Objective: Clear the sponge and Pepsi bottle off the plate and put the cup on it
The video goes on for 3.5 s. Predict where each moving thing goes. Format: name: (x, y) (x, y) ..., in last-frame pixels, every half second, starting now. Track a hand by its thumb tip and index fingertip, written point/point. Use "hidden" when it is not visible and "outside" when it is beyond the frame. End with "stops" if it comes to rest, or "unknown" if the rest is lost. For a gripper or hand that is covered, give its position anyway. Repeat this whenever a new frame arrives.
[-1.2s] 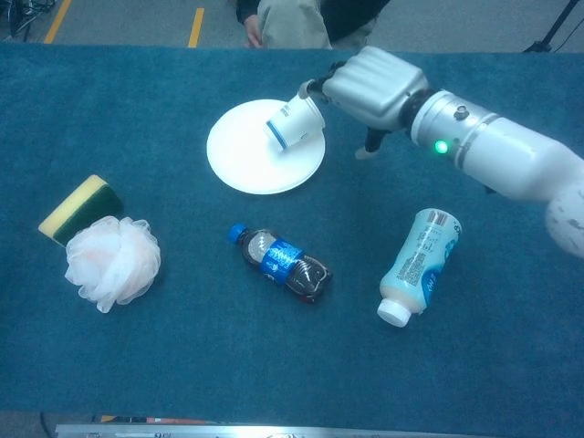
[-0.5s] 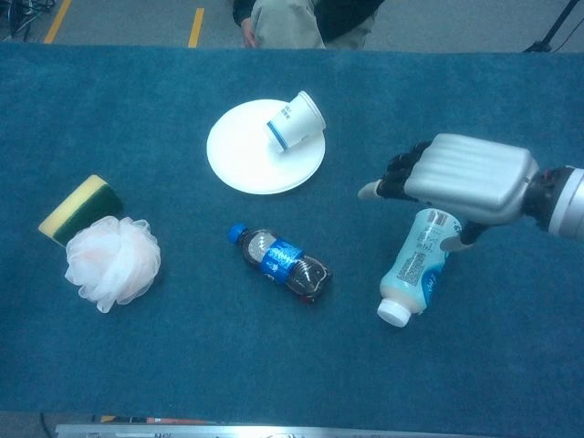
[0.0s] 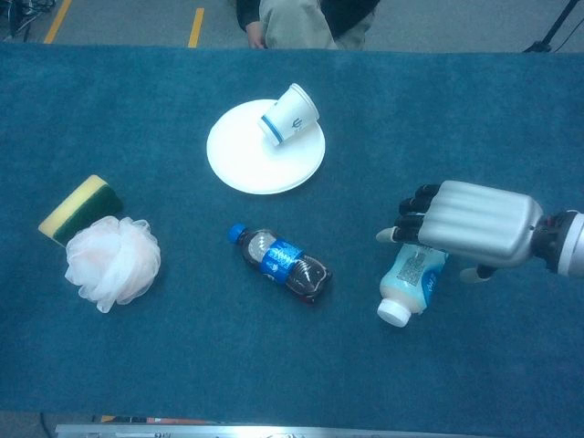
light blue drink bottle: (421, 266) (421, 266) (409, 274) (385, 288) (379, 285) stops
silver robot hand: (464, 276)/(379, 237) (454, 276)/(381, 242) (434, 285)/(378, 252) (409, 296)/(353, 263) (405, 289)/(349, 257) (410, 258)/(357, 220) (467, 202)/(427, 148) outside

